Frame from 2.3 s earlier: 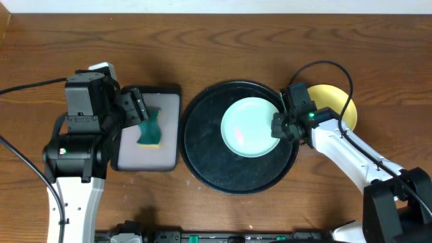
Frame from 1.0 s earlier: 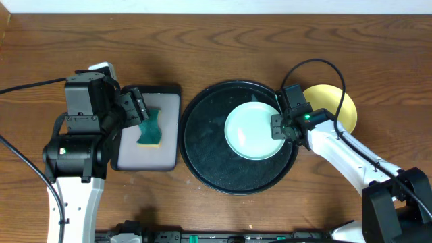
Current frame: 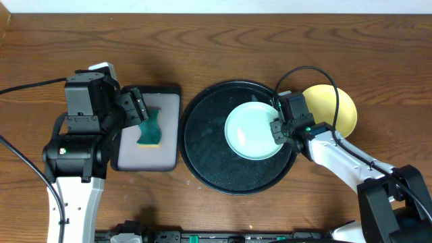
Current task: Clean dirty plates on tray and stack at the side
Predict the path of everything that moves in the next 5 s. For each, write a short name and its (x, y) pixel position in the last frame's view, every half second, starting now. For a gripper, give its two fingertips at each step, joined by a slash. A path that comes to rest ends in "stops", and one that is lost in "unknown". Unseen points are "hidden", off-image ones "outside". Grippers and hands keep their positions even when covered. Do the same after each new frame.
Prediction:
robot's right gripper: (279, 124)/(285, 122) (282, 123)/(282, 123) (282, 123)/(282, 123) (282, 122)/(282, 122) (285, 117)/(285, 117) (281, 116)/(291, 116) (279, 118)/(284, 117) (280, 118)/(280, 118) stops

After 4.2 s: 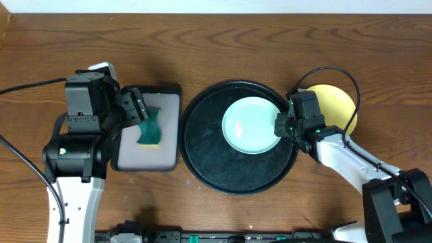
green and yellow sponge: (149, 128) (149, 128) (149, 128) (149, 128) (149, 128) (149, 128) (148, 126) (144, 121) (140, 116) (130, 113) (131, 113)
robot's left gripper: (110, 102)/(140, 95) (110, 102)/(140, 95) (115, 119)/(145, 111) (128, 127)/(154, 119) (134, 122)/(154, 117) (138, 130)/(157, 125) (140, 131)/(157, 127) (147, 133)/(150, 133) (136, 116)/(139, 116) (126, 115)/(130, 114) (126, 114)/(129, 113)
robot's right gripper: (282, 119)/(282, 119) (283, 118)/(283, 118) (283, 118)/(283, 118) (279, 120)/(284, 120) (277, 120)/(285, 120) (277, 120)/(286, 120) (277, 119)/(285, 119) (276, 119)/(285, 119) (273, 118)/(288, 118) (273, 118)/(290, 116) (274, 115)/(293, 112)

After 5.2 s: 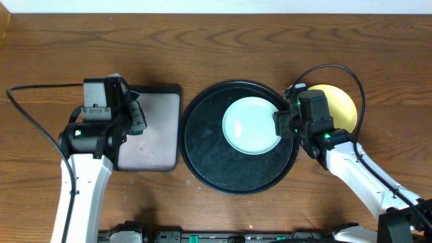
mint green plate: (252, 126) (252, 126) (252, 126) (252, 126) (252, 126) (250, 126) (248, 126) (246, 126) (245, 127) (244, 128) (242, 130)
green and yellow sponge: (132, 113) (137, 113) (140, 114) (141, 116) (142, 117) (137, 110) (133, 101) (128, 92) (166, 94) (205, 97) (222, 115)
robot's left gripper: (128, 113)/(131, 112) (133, 112)/(136, 111) (137, 117)/(140, 117) (139, 120)/(141, 119) (139, 119)/(141, 118) (138, 107)/(140, 107) (125, 92)/(129, 91) (122, 93)/(126, 92) (144, 94)/(147, 93) (203, 96)/(206, 96) (223, 114)/(226, 114)
robot's right gripper: (274, 116)/(293, 112) (273, 116)/(294, 112) (274, 116)/(295, 112) (277, 118)/(285, 116) (278, 119)/(283, 118) (278, 117)/(278, 117) (273, 119)/(273, 119) (273, 119)/(273, 119) (273, 119)/(273, 119) (272, 120)/(272, 120) (269, 122)/(269, 122)

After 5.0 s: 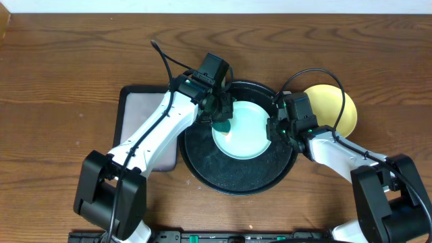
green and yellow sponge: (222, 115) (225, 121) (228, 126) (229, 127) (229, 127) (233, 126) (242, 119) (235, 121) (231, 123) (243, 125) (244, 125)
robot's left gripper: (223, 114)/(226, 114) (227, 121)/(230, 121) (224, 128)/(230, 128) (225, 128)/(229, 128) (225, 128)/(227, 128) (233, 128)/(235, 128) (247, 124)/(248, 124) (234, 118)/(236, 118) (228, 124)/(229, 124) (252, 134)/(253, 133) (235, 121)/(237, 121)

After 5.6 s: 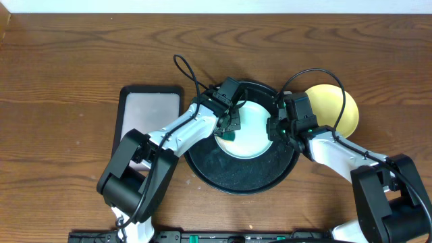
mint green plate: (244, 130) (244, 130) (244, 130) (244, 130) (244, 130) (244, 130) (244, 130) (244, 130) (244, 130) (243, 122) (229, 110)
green and yellow sponge: (229, 124) (225, 116) (182, 111) (152, 121) (144, 130) stops
robot's left gripper: (226, 124)/(228, 124) (243, 129)/(244, 129) (174, 111)/(176, 111) (141, 128)/(142, 127) (136, 133)/(149, 127) (115, 112)/(140, 99) (106, 109)/(132, 95) stops
robot's right gripper: (268, 123)/(271, 122) (268, 123)/(271, 122) (267, 123)/(271, 122) (267, 123)/(271, 122) (266, 123)/(271, 122) (266, 124)/(272, 124) (266, 124)/(272, 123) (266, 124)/(273, 124) (270, 126)/(272, 125) (272, 121)/(272, 121) (259, 106)/(259, 106)

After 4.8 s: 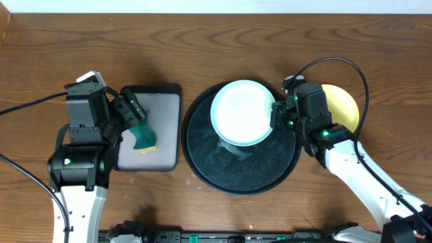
mint green plate: (243, 113) (207, 105) (171, 97) (151, 92) (155, 93) (159, 94) (210, 90) (290, 86) (325, 100) (328, 113) (328, 112)
robot's right gripper: (271, 105)/(271, 105) (233, 94)/(233, 94) (197, 82)/(197, 82) (176, 72)/(176, 72) (176, 69)/(176, 69) (186, 80)/(186, 80) (228, 76)/(228, 76) (324, 87)/(324, 87) (367, 114)/(367, 114) (353, 110)/(367, 118) (308, 117)/(339, 121)

